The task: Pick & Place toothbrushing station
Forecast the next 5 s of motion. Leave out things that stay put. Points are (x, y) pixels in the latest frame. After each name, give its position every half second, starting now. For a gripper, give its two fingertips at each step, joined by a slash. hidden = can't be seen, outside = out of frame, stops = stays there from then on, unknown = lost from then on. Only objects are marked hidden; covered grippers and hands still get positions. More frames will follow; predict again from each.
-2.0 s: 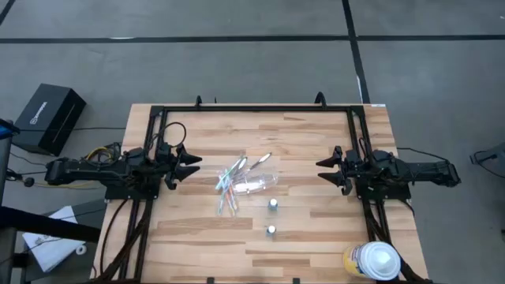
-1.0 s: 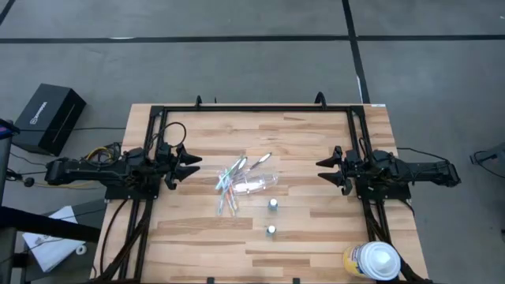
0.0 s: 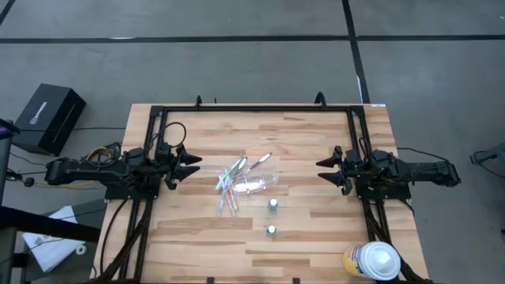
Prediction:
robot's left gripper: (203, 160)/(201, 168) (201, 155)/(199, 163) (191, 138)/(189, 145) (174, 128)/(169, 134) (173, 132)/(165, 137) (214, 124)/(208, 133) (244, 135)/(243, 143) (224, 141)/(225, 148) (211, 141)/(213, 147) (206, 145)/(208, 153) (196, 146)/(199, 153)
robot's right gripper: (318, 174)/(316, 164) (318, 174)/(316, 164) (322, 167)/(320, 158) (359, 147)/(352, 136) (379, 128)/(371, 120) (370, 110)/(364, 100) (323, 105)/(325, 92) (297, 156)/(299, 145) (290, 183)/(293, 172) (276, 199)/(279, 190) (269, 197)/(273, 189)

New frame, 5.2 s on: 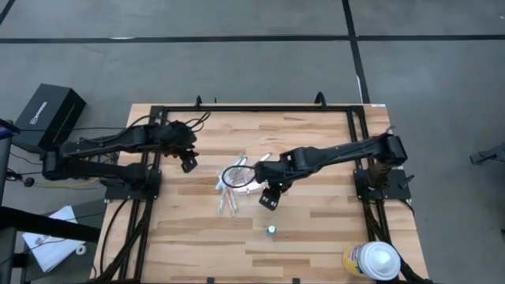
robot's right gripper: (267, 197)/(271, 189) (267, 203)/(272, 195) (272, 207)/(276, 198) (273, 208)/(277, 199) (271, 206)/(274, 198) (271, 206)/(274, 198) (271, 206)/(274, 198) (271, 204)/(275, 197) (273, 204)/(276, 198) (273, 202)/(275, 199) (264, 182)/(266, 179)

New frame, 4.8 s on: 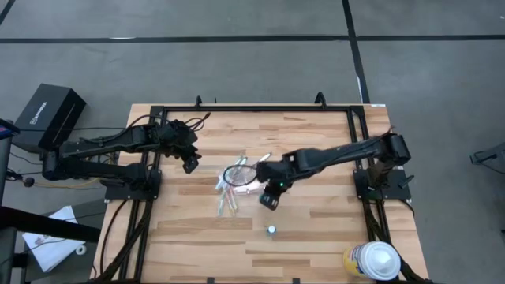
small blue mouthwash bottle: (266, 196) (262, 172) (262, 177) (263, 174) (264, 170) hidden hidden hidden hidden hidden hidden
clear plastic toothbrush holder: (255, 183) (255, 183) (256, 183) (258, 182) (260, 180) (264, 177) (267, 176) stops
robot's left gripper: (197, 150)/(201, 156) (200, 148)/(203, 154) (204, 148)/(207, 153) (208, 148)/(212, 154) stops
robot's right gripper: (266, 194)/(268, 191) (266, 170)/(267, 167) (263, 174)/(265, 171) (265, 171)/(266, 168) (267, 166)/(268, 163) (269, 165)/(271, 162) (268, 171)/(270, 168) (269, 168)/(270, 165) (269, 165)/(270, 162) (267, 169)/(273, 159) (266, 167)/(271, 158)

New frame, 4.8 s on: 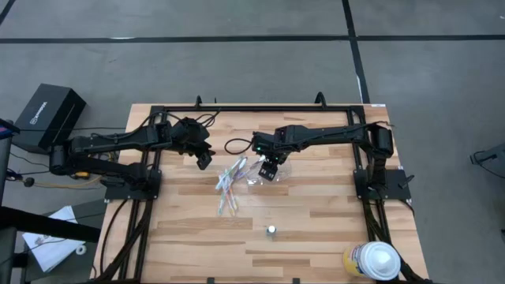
robot's left gripper: (211, 147)/(215, 152) (211, 146)/(215, 152) (219, 145)/(221, 151) (227, 175)/(226, 183) (245, 206)/(244, 216) (253, 203)/(255, 212) (269, 212)/(271, 220) (269, 215)/(271, 224) (270, 220)/(272, 229) (270, 223)/(271, 232) (270, 223)/(271, 233)
robot's right gripper: (267, 168)/(272, 159) (266, 163)/(271, 153) (266, 141)/(272, 130) (284, 181)/(289, 168) (292, 212)/(297, 199) (318, 206)/(323, 192) (326, 195)/(331, 182) stops

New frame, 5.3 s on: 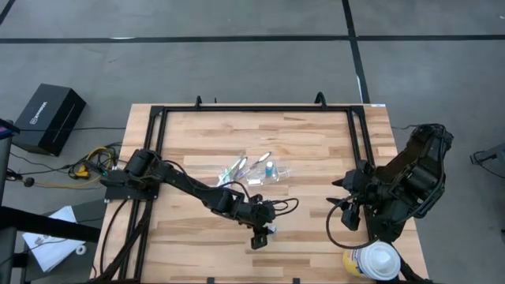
small blue mouthwash bottle: (271, 231) (271, 231) (271, 231) (273, 231) (284, 229) (286, 226) (286, 226) (286, 226) (285, 226) stops
robot's left gripper: (271, 223)/(272, 233) (272, 224)/(273, 234) (272, 223)/(273, 233) (273, 227)/(274, 233) (275, 228)/(276, 232) (279, 217)/(280, 226) (270, 187)/(271, 197) (245, 159)/(247, 168) (239, 176)/(242, 185) stops
robot's right gripper: (327, 198)/(332, 184) (327, 198)/(332, 184) (327, 198)/(332, 184) (328, 198)/(332, 185) (328, 198)/(332, 185) (326, 206)/(330, 193) (312, 231)/(315, 219) (300, 224)/(302, 213) (299, 224)/(299, 214) (296, 230)/(297, 220) (288, 236)/(288, 228)

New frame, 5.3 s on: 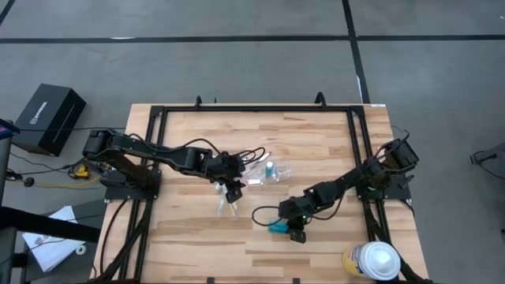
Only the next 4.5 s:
small blue mouthwash bottle: (281, 228) (279, 212) (275, 198) (270, 187) (267, 182) (267, 180) (267, 178) (268, 162) (259, 134) (257, 129)
robot's left gripper: (242, 176)/(244, 185) (247, 181)/(250, 190) (256, 170)/(258, 177) (256, 174)/(257, 181) (256, 174)/(257, 181) (257, 175)/(257, 179) (256, 177)/(257, 179) (261, 162)/(261, 164) (251, 131)/(248, 132) (250, 130)/(247, 131)
robot's right gripper: (286, 231)/(286, 228) (282, 219)/(282, 216) (279, 202)/(279, 199) (269, 190)/(270, 186) (270, 184)/(270, 180) (270, 184)/(270, 180) (270, 188)/(270, 183) (271, 178)/(271, 161) (286, 137)/(288, 122) (270, 143)/(273, 127)

